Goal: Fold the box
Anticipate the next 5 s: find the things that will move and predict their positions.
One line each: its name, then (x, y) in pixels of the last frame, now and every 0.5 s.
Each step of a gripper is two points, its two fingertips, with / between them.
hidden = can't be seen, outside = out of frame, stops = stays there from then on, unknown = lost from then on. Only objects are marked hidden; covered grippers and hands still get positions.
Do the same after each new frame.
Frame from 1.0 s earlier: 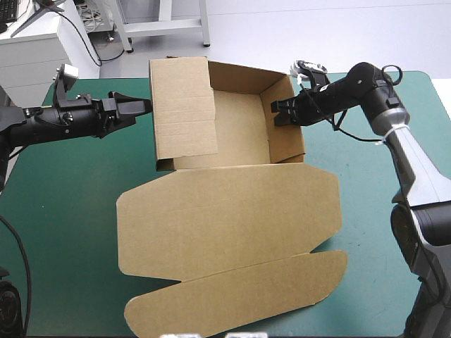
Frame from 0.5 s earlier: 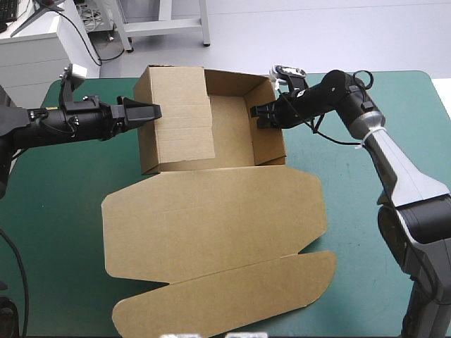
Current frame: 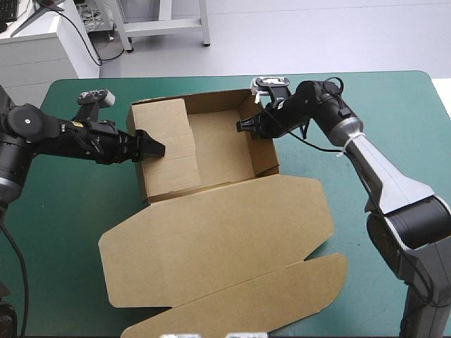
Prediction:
brown cardboard box: (215, 218) (200, 222) (212, 225) (224, 227) (236, 229) (233, 239) (227, 245) stops
left gripper: (164, 147)/(163, 154) (155, 155)/(155, 161) (156, 161)/(159, 165) (158, 167)/(162, 169) (159, 173)/(166, 173) (165, 181)/(171, 182) (165, 184)/(171, 185) (162, 183)/(185, 187) (163, 180)/(198, 185) (159, 169)/(193, 176) (151, 156)/(183, 164)
right gripper: (252, 136)/(258, 134) (243, 141)/(250, 139) (256, 143)/(263, 141) (269, 145)/(276, 143) (283, 146)/(289, 145) (282, 166)/(288, 164) (280, 177)/(287, 176) (271, 180)/(293, 175) (272, 178)/(301, 171) (273, 159)/(303, 153) (276, 143)/(306, 138)

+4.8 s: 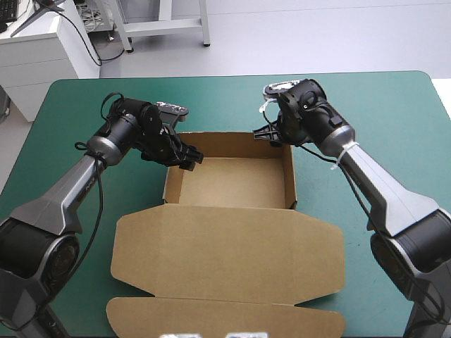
brown cardboard box: (228, 242) (228, 242) (228, 242) (228, 242) (228, 242) (267, 222) (312, 200) (357, 182) (391, 200) stops
left gripper: (156, 162)/(190, 170) (142, 145)/(171, 155) (130, 133)/(150, 154) (125, 210)/(127, 244) (117, 265)/(117, 307) (116, 276)/(117, 320) (117, 281)/(119, 325) (117, 285)/(120, 329) (115, 284)/(119, 329) stops
right gripper: (274, 146)/(304, 141) (280, 139)/(309, 135) (282, 160)/(310, 156) (278, 178)/(303, 176) (283, 180)/(296, 179) (328, 164)/(339, 163) (380, 146)/(389, 145) (426, 130)/(434, 130) outside outside outside

